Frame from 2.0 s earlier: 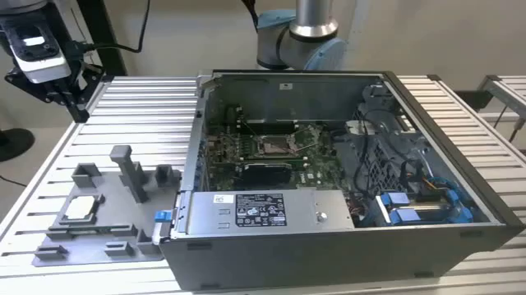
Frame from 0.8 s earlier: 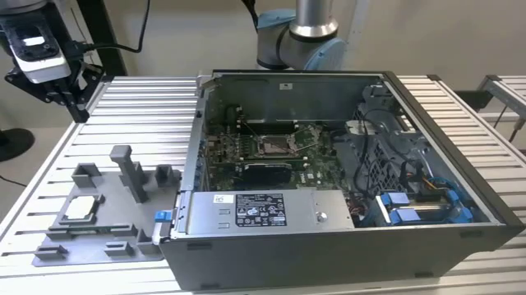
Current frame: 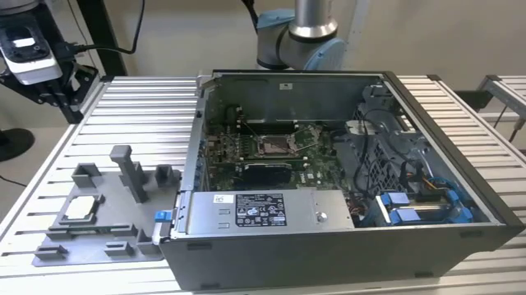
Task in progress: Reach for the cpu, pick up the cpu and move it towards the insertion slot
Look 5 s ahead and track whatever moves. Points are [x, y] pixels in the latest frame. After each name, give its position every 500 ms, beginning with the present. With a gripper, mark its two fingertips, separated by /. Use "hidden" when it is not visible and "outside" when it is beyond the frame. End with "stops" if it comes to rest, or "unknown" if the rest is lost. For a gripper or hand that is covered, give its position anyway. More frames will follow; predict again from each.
gripper: [75, 118]/[75, 118] [71, 120]/[71, 120] [67, 123]/[67, 123] [64, 127]/[64, 127] [60, 130]/[60, 130] [58, 133]/[58, 133] [57, 133]/[57, 133] [71, 129]/[37, 129] [82, 126]/[22, 127] stops

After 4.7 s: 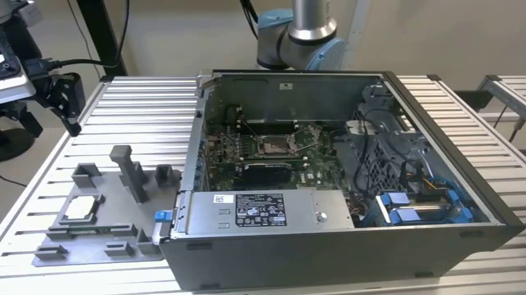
gripper: [82, 126]/[22, 127] [82, 126]/[22, 127] [82, 126]/[22, 127] [83, 127]/[23, 128] [84, 130]/[25, 131] [85, 132]/[26, 133] [86, 134]/[28, 135] [87, 136]/[29, 137] [88, 137]/[30, 138] stops

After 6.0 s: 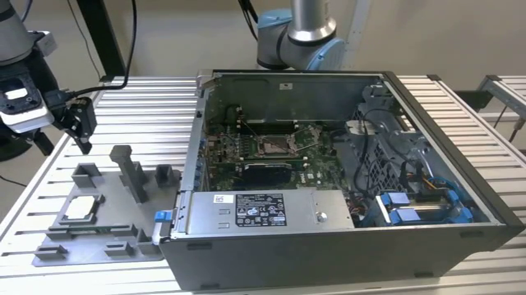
gripper: [91, 144]/[35, 145] [92, 146]/[36, 147] [93, 147]/[38, 149] [94, 149]/[39, 151] [94, 152]/[39, 153] [93, 155]/[38, 156] [92, 159]/[38, 160] [92, 164]/[38, 165] [92, 168]/[39, 169] [92, 172]/[39, 173] [92, 177]/[40, 178]

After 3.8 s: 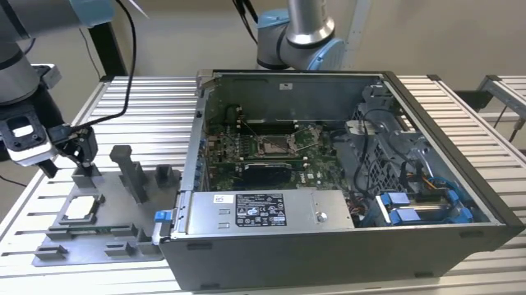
gripper: [92, 166]/[39, 167] [92, 171]/[39, 172] [92, 175]/[40, 176] [92, 180]/[41, 180] [93, 185]/[42, 186] [94, 188]/[43, 189] [94, 189]/[44, 190] [94, 189]/[44, 190] [95, 191]/[45, 192] [96, 193]/[47, 195] [98, 196]/[48, 197]

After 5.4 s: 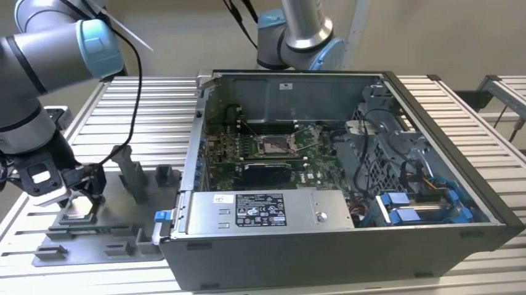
gripper: [98, 197]/[50, 198] [98, 199]/[50, 200] [98, 200]/[49, 201] [98, 201]/[49, 202] [97, 202]/[49, 204] [97, 203]/[48, 204] [97, 203]/[48, 204] [97, 203]/[49, 204] [85, 205]/[64, 206] [76, 207]/[76, 207] [75, 205]/[75, 205]

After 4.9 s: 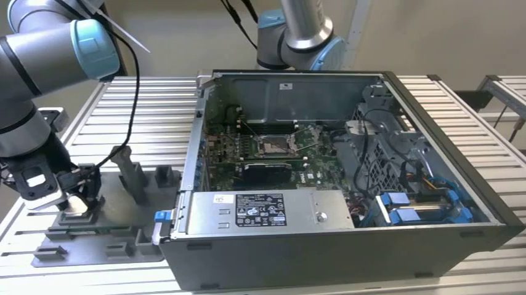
silver square CPU: [77, 205] [75, 202] [72, 199] [69, 196] [67, 194] [66, 192] [64, 189] [62, 187] [61, 185] [59, 182] [57, 181]
gripper: [75, 206]/[75, 206] [73, 202]/[73, 202] [71, 200]/[71, 200] [69, 197]/[69, 197] [67, 194]/[67, 194] [67, 193]/[67, 193] [65, 191]/[65, 191] [64, 189]/[64, 189] [62, 187]/[62, 187] [60, 184]/[60, 184] [59, 182]/[59, 182]

